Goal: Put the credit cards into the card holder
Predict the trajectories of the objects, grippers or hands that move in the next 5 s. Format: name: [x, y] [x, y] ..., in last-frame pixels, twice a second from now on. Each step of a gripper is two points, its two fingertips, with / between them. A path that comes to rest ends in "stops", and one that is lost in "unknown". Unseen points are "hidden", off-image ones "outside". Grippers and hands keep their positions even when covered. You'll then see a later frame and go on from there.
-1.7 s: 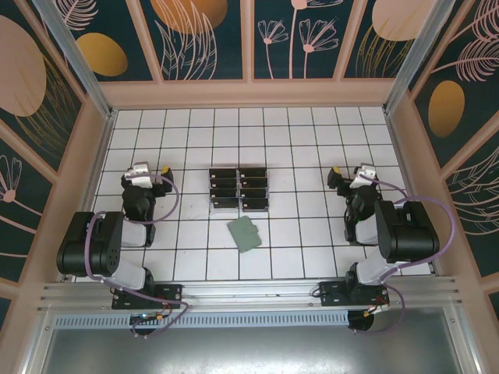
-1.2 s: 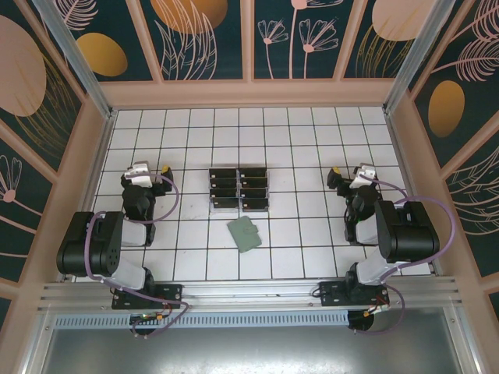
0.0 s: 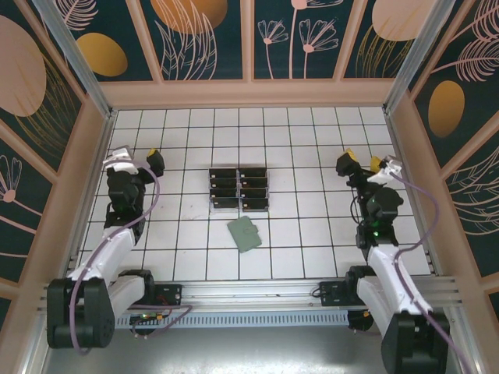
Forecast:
green card holder wallet: [244, 234] [244, 234] [244, 234] [244, 234] [244, 234] [245, 234] [246, 233] [248, 229] [245, 222] [240, 219] [238, 217]
robot's left gripper: [124, 158]/[151, 150] [137, 172]/[158, 159] [166, 197]/[187, 186] [170, 211]/[192, 200] [172, 211]/[194, 200] [172, 211]/[194, 200] [173, 211]/[195, 200] [185, 209]/[207, 200] [205, 210]/[225, 201] [216, 208]/[232, 199] [222, 200]/[229, 195]
robot's right gripper: [348, 150]/[372, 157] [297, 189]/[309, 192] [252, 214]/[267, 212] [240, 226]/[253, 221] [242, 227]/[253, 224] [245, 230]/[254, 227] [250, 228]/[250, 227] [250, 221]/[250, 221] [246, 215]/[246, 215] [240, 212]/[240, 212] [239, 212]/[239, 212]

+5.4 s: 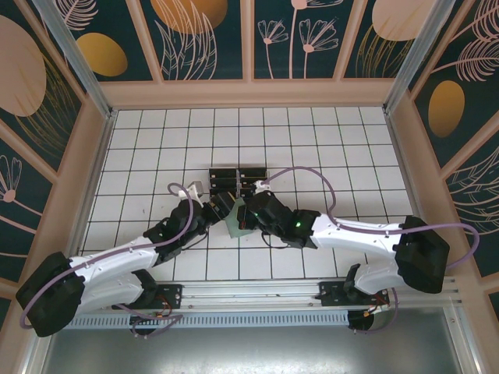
green card holder wallet: [240, 217] [239, 216] [238, 217] [234, 221] [240, 234] [242, 235] [240, 235] [240, 234] [240, 234] [241, 236] [236, 238]
robot's left gripper: [221, 204]/[232, 196] [221, 206]/[231, 199] [228, 200]/[229, 200] [224, 204]/[225, 203] [222, 216]/[229, 213] [213, 214]/[229, 210] [221, 213]/[239, 210] [225, 214]/[244, 212] [223, 219]/[237, 217] [213, 223]/[226, 221] [207, 226]/[217, 225]
robot's right gripper: [240, 211]/[240, 211] [239, 209]/[239, 209] [240, 210]/[240, 210] [257, 215]/[257, 215] [260, 224]/[260, 224] [261, 227]/[261, 227] [253, 222]/[253, 222] [250, 220]/[250, 220] [250, 219]/[250, 219] [262, 226]/[262, 226] [276, 233]/[276, 233]

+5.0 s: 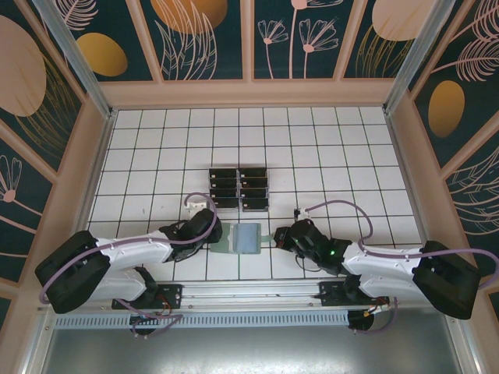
robot's left gripper: [206, 227]/[217, 225] [204, 226]/[216, 225] [204, 226]/[216, 225] [203, 228]/[215, 227] [204, 228]/[215, 227] [204, 228]/[215, 227] [204, 227]/[214, 226] [201, 228]/[214, 226] [185, 223]/[198, 217] [194, 225]/[210, 221] [203, 224]/[219, 223]
robot's right gripper: [276, 232]/[276, 232] [259, 229]/[266, 230] [248, 233]/[257, 234] [246, 236]/[255, 237] [246, 236]/[255, 237] [246, 236]/[256, 237] [239, 238]/[248, 239] [226, 232]/[235, 233] [220, 235]/[230, 235] [227, 228]/[236, 228] [243, 230]/[253, 231]

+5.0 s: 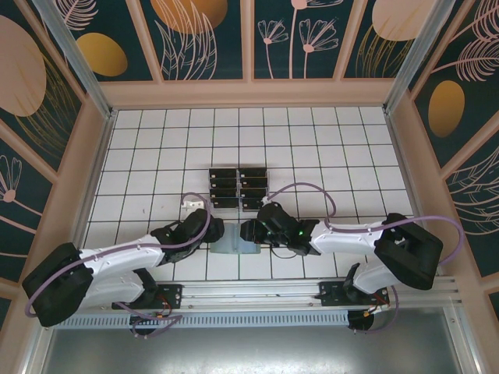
robot's left gripper: [203, 224]/[219, 223] [202, 227]/[218, 226] [202, 229]/[217, 228] [202, 228]/[216, 227] [202, 228]/[216, 227] [202, 228]/[215, 227] [202, 228]/[215, 227] [202, 228]/[216, 227] [201, 231]/[214, 229] [192, 230]/[205, 226] [186, 231]/[200, 226]
robot's right gripper: [243, 230]/[253, 231] [245, 234]/[255, 235] [240, 234]/[250, 235] [231, 233]/[241, 233] [236, 227]/[246, 228] [240, 233]/[251, 233] [229, 232]/[240, 232] [223, 231]/[233, 231] [222, 232]/[232, 233] [217, 231]/[227, 232] [208, 228]/[218, 228]

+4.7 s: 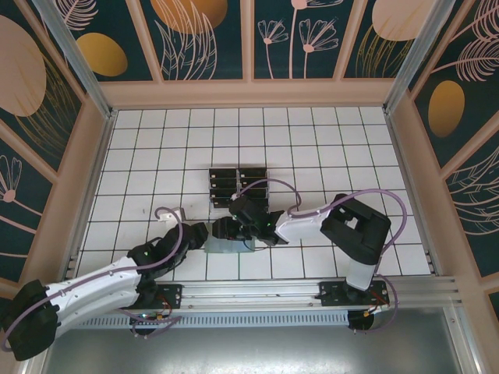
clear rack of black credit cards: [239, 189] [239, 189] [239, 189] [239, 189] [239, 189] [239, 189] [239, 189] [243, 187] [258, 182] [270, 181] [270, 181]
robot's left gripper: [189, 230]/[202, 226] [181, 232]/[195, 227] [170, 234]/[184, 228] [178, 236]/[192, 230] [181, 221]/[206, 214] [188, 184]/[214, 177] [202, 170]/[226, 164] [216, 165]/[238, 160] [240, 155]/[261, 151] [249, 150]/[271, 147] [214, 142]/[239, 138]
robot's right gripper: [214, 230]/[224, 231] [203, 228]/[213, 228] [190, 226]/[200, 225] [192, 208]/[202, 207] [256, 191]/[267, 192] [265, 197]/[276, 198] [266, 203]/[277, 204] [271, 200]/[282, 201] [287, 200]/[298, 203] [290, 195]/[301, 198] [264, 215]/[276, 215]

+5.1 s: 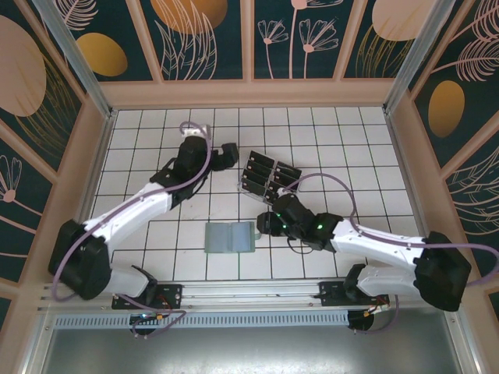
green card holder wallet: [230, 238] [230, 238] [230, 238] [237, 235] stops
robot's left gripper: [206, 150]/[232, 146] [185, 211]/[212, 209] [188, 228]/[214, 227] [187, 230]/[213, 229] [194, 219]/[220, 219] [196, 215]/[222, 216] [187, 203]/[214, 201] [181, 197]/[207, 192] stops
robot's right gripper: [261, 220]/[272, 221] [258, 227]/[267, 227] [261, 228]/[261, 228] [272, 221]/[272, 221] [278, 222]/[278, 222] [271, 222]/[275, 223] [272, 185]/[284, 186] [271, 194]/[281, 190] [273, 197]/[282, 192] [276, 199]/[281, 194] [274, 198]/[278, 195]

